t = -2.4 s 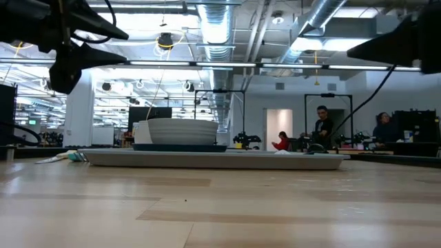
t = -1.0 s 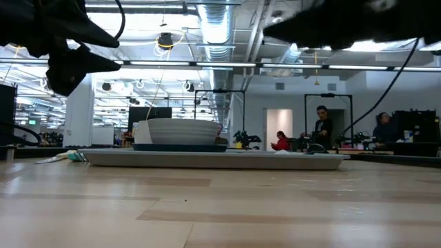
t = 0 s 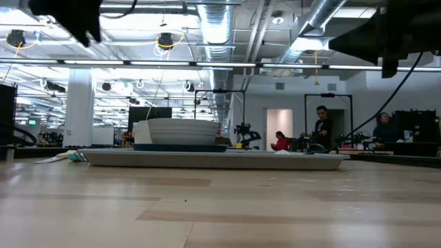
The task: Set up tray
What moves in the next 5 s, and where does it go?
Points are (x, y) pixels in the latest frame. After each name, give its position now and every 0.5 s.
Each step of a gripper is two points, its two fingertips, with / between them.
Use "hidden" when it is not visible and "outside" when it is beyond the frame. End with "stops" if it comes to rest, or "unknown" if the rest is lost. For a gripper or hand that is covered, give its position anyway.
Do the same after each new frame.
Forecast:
orange-handled fork: (90, 156) (90, 156) (90, 156) (90, 156) (90, 156) (92, 155) (94, 155) (96, 155) (108, 143) (118, 119) (143, 61)
teal-handled spoon: (78, 156) (78, 156) (78, 156) (78, 156) (78, 156) (72, 155) (64, 154) (56, 154) (63, 155) (66, 156) (66, 156)
yellow-handled knife: (57, 158) (57, 158) (57, 158) (57, 158) (57, 158) (54, 158) (50, 157) (46, 157) stops
robot's left gripper: (90, 48)/(99, 44) (91, 75)/(101, 75) (95, 117)/(107, 117) (90, 145)/(103, 144) (93, 149)/(106, 148) (89, 163)/(103, 163) (94, 162)/(103, 163) (101, 159)/(104, 160) (104, 151)/(107, 152) (112, 124)/(114, 124) (154, 62)/(155, 60)
robot's right gripper: (329, 45)/(329, 45) (329, 46)/(329, 46) (328, 46)/(329, 46) (328, 46)/(329, 46) (328, 46)/(329, 46) (328, 46)/(328, 47) (328, 47)/(328, 47) (328, 47)/(328, 47) (328, 47)/(328, 47) (328, 47)/(328, 47) (324, 35)/(324, 35)

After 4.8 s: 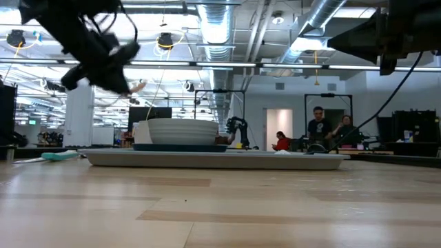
orange-handled fork: (123, 95) (148, 46) (161, 16) (182, 16) (206, 39) (205, 38) (201, 43) (197, 46) (196, 45) (197, 52) (202, 67)
robot's left gripper: (128, 97)/(130, 96) (167, 25)/(167, 23) (164, 13)/(160, 17) (202, 5)/(197, 12) (204, 40)/(198, 47) (204, 41)/(197, 47) (199, 46)/(193, 52) (197, 49)/(190, 55) stops
robot's right gripper: (327, 44)/(328, 44) (319, 20)/(319, 21) (313, 31)/(313, 32) (286, 25)/(286, 26) (250, 33)/(250, 35) (234, 19)/(236, 31) (199, 22)/(202, 36) (184, 26)/(188, 42) (181, 35)/(183, 47) (172, 34)/(173, 35) (172, 33)/(172, 33)

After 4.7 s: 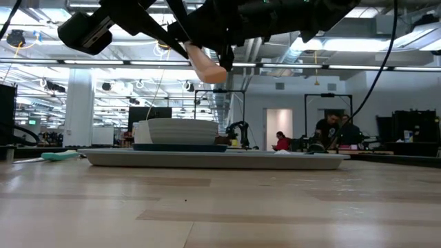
orange-handled fork: (198, 58) (205, 73) (223, 76) (260, 60) (275, 63) (274, 78) (266, 115) (264, 127) (264, 134) (265, 142) (269, 147)
robot's left gripper: (196, 50)/(189, 56) (201, 44)/(192, 52) (209, 30)/(191, 48) (157, 68)/(143, 78) (126, 46)/(120, 48) (108, 30)/(92, 18) (103, 29)/(85, 17) (104, 33)/(86, 21) stops
robot's right gripper: (172, 32)/(172, 33) (173, 35)/(173, 35) (177, 43)/(177, 43) (226, 16)/(226, 16) (254, 53)/(254, 54) (255, 71)/(255, 71) (247, 109)/(247, 109) (248, 126)/(248, 126) (250, 135)/(250, 135) (249, 141)/(249, 141) (255, 148)/(255, 148)

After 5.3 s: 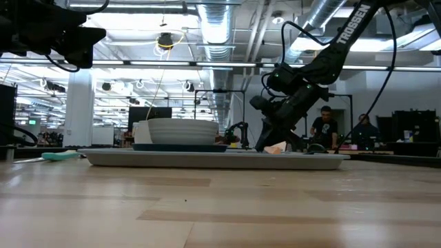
robot's left gripper: (103, 33)/(85, 22) (103, 33)/(85, 22) (103, 33)/(85, 22) (103, 33)/(85, 22) (103, 33)/(85, 22) (101, 52)/(83, 44) (116, 49)/(108, 34) (107, 75)/(115, 64) (81, 89)/(95, 87) (80, 116)/(92, 121) (65, 113)/(79, 114)
robot's right gripper: (256, 149)/(256, 149) (255, 149)/(256, 150) (255, 148)/(257, 150) (265, 155)/(267, 157) (265, 117)/(267, 118) (285, 76)/(287, 78) (301, 50)/(302, 52) (306, 59)/(308, 60) (309, 80)/(311, 81) stops

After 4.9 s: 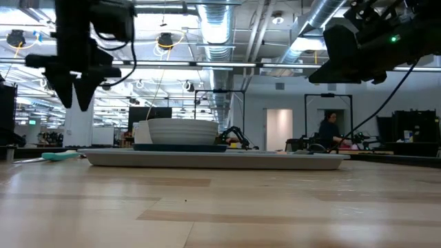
teal-handled spoon: (66, 156) (66, 156) (66, 156) (66, 156) (66, 156) (66, 156) (66, 156) (66, 156) (66, 156) (67, 156) (73, 142)
robot's left gripper: (67, 108)/(80, 112) (70, 122)/(85, 120) (69, 131)/(83, 134) (63, 145)/(77, 148) (68, 148)/(83, 149) (70, 147)/(85, 148) (68, 148)/(83, 149) (68, 156)/(82, 159) (72, 160)/(84, 162) (78, 159)/(81, 160) (77, 157)/(80, 157)

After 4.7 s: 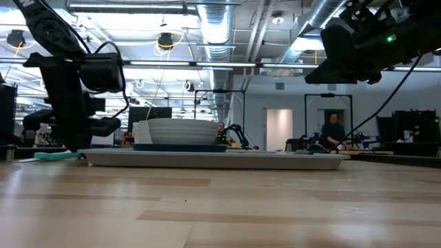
teal-handled spoon: (66, 156) (78, 132) (112, 83) (168, 57) (207, 67) (231, 85) (247, 94) (247, 92) (254, 86) (265, 81) (265, 99)
robot's left gripper: (79, 159)/(81, 159) (84, 145)/(86, 146) (125, 91)/(127, 90) (181, 62)/(183, 61) (222, 96)/(224, 95) (247, 106)/(249, 105) (257, 101)/(260, 99) (254, 103)/(258, 101) (257, 101)/(261, 99) (277, 86)/(280, 84) (268, 104)/(271, 102)
robot's right gripper: (306, 81)/(307, 81) (306, 81)/(307, 81) (306, 81)/(307, 81) (306, 82)/(307, 82) (312, 86)/(312, 86) (325, 90)/(325, 90) (332, 94)/(332, 94) (348, 83)/(347, 83) (347, 82)/(347, 82) (343, 81)/(343, 81) (336, 74)/(336, 74)

